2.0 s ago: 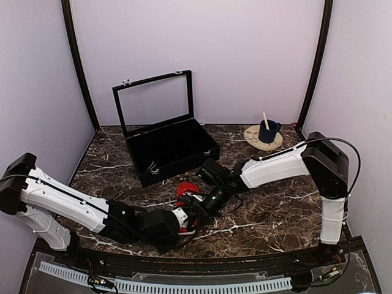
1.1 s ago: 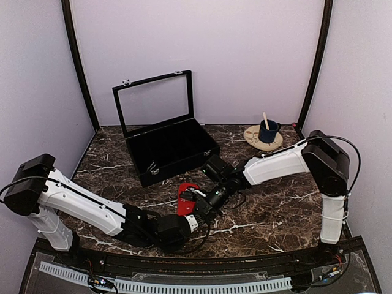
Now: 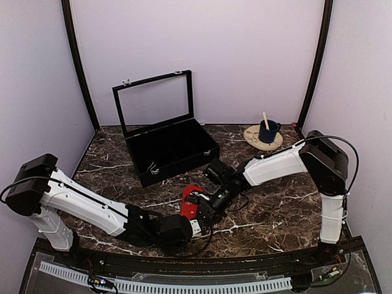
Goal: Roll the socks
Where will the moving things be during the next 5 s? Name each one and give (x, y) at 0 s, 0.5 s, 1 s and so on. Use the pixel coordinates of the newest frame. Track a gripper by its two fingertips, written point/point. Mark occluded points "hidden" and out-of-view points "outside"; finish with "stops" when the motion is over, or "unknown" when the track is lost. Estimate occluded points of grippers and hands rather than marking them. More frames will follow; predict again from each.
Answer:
robot's left gripper: (182, 237)/(183, 238) (190, 241)/(190, 242) (185, 246)/(185, 247) (178, 235)/(178, 236) (177, 236)/(178, 237) (177, 235)/(178, 236) (181, 240)/(182, 241) (183, 241)/(184, 244) (183, 242)/(185, 246) (183, 246)/(185, 249) (185, 246)/(187, 249)
robot's right gripper: (194, 229)/(197, 229) (194, 227)/(208, 227) (199, 228)/(212, 228) (203, 226)/(217, 222) (220, 204)/(241, 196) (224, 183)/(239, 179) (219, 211)/(231, 200) (213, 235)/(223, 220) (211, 246)/(220, 229) (204, 249)/(208, 236) (199, 251)/(200, 239)

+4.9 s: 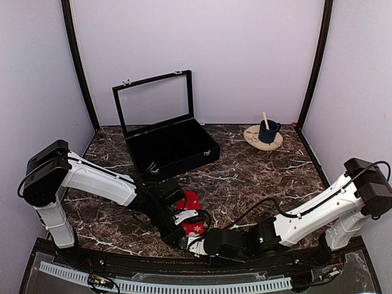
red snowflake socks: (190, 216) (190, 216) (190, 216) (191, 217) (193, 218) (196, 218) (198, 219) stops
robot's left gripper: (185, 246)/(187, 249) (185, 246)/(187, 249) (185, 246)/(186, 248) (179, 240)/(182, 243) (175, 229)/(178, 234) (169, 224)/(173, 228) (176, 230)/(180, 237) (185, 234)/(188, 245) (188, 238)/(188, 250) (191, 235)/(191, 247) (192, 239)/(191, 251)
robot's right gripper: (199, 251)/(201, 239) (197, 252)/(198, 240) (197, 243)/(197, 241) (196, 242)/(196, 242) (198, 243)/(198, 243) (201, 241)/(201, 240) (201, 241)/(201, 240) (201, 242)/(201, 242) stops

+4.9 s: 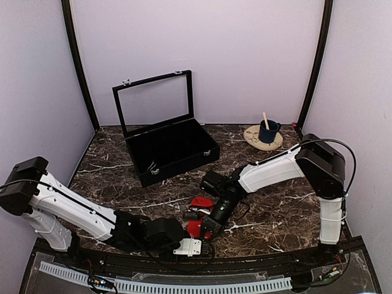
robot's left gripper: (192, 239)/(191, 250) (193, 237)/(193, 249) (194, 243)/(194, 245) (194, 245)/(194, 246) (194, 247)/(194, 248) (198, 244)/(198, 245) (197, 245)/(197, 246) (198, 245)/(198, 246) stops
robot's right gripper: (201, 244)/(201, 244) (201, 244)/(202, 244) (202, 245)/(202, 245) (202, 245)/(204, 244) (209, 244)/(213, 242) (216, 233)/(221, 231) (225, 230)/(230, 225) (226, 237)/(231, 232) (220, 253)/(224, 244) (212, 258)/(216, 244) (208, 255)/(210, 240)

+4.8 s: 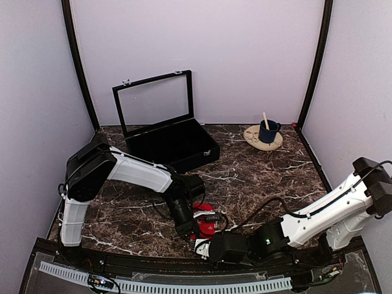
red snowflake socks: (203, 227) (203, 227) (203, 227) (203, 227) (204, 225) (204, 225) (205, 226) (207, 227) (209, 227) (210, 229) (211, 231)
robot's left gripper: (197, 248)/(198, 249) (197, 248)/(198, 248) (197, 247)/(198, 248) (197, 245)/(198, 247) (193, 241)/(195, 243) (188, 234)/(191, 237) (176, 225)/(180, 230) (173, 225)/(177, 233) (184, 235)/(185, 247) (196, 235)/(196, 247) (203, 240)/(203, 248)
robot's right gripper: (208, 255)/(211, 240) (208, 255)/(210, 241) (207, 250)/(207, 242) (208, 247)/(208, 246) (208, 248)/(209, 246) (208, 245)/(208, 244) (210, 245)/(210, 244) stops

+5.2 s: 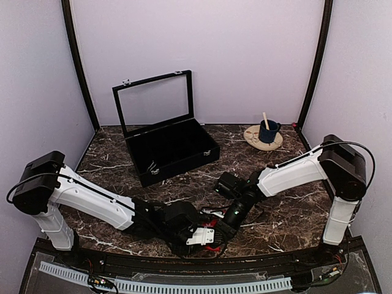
red snowflake socks: (212, 232) (212, 232) (217, 230) (220, 229) (219, 231) (220, 230) (220, 230) (220, 231) (219, 231) (218, 233) (216, 235)
robot's left gripper: (203, 243)/(202, 246) (200, 248)/(200, 250) (207, 246)/(207, 248) (210, 246)/(210, 247) (212, 244)/(212, 245) (213, 243)/(213, 244) (213, 244)/(214, 244) (213, 244)/(213, 244) (212, 244)/(212, 245) (211, 244)/(211, 245) (209, 241)/(210, 243)
robot's right gripper: (212, 247)/(212, 246) (215, 250)/(219, 247) (225, 233)/(230, 230) (240, 213)/(248, 209) (243, 223)/(252, 218) (239, 245)/(247, 237) (224, 258)/(231, 244) (222, 250)/(227, 236) (221, 251)/(225, 238) (219, 246)/(221, 241) (218, 247)/(219, 244)

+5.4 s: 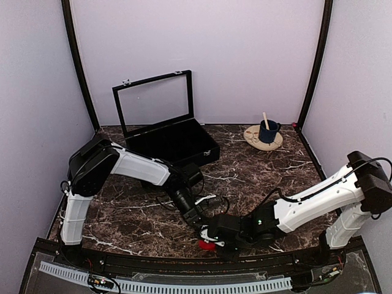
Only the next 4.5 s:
red snowflake socks: (214, 238) (216, 241) (218, 242) (219, 242) (219, 243) (219, 244) (220, 246) (222, 247) (220, 242) (216, 233)
robot's left gripper: (205, 232)/(207, 234) (201, 226)/(204, 228) (192, 222)/(195, 226) (199, 234)/(201, 242) (204, 240)/(204, 251) (208, 243)/(206, 254) (213, 241)/(210, 252) (214, 244)/(211, 255) (213, 248)/(213, 250) (210, 236)/(210, 238)
robot's right gripper: (217, 250)/(218, 248) (219, 253)/(220, 250) (221, 252)/(222, 250) (221, 253)/(222, 251) (221, 254)/(222, 253) (221, 254)/(222, 253) (221, 254)/(222, 253) (222, 255)/(223, 254) (222, 254)/(224, 253) (222, 242)/(227, 239)

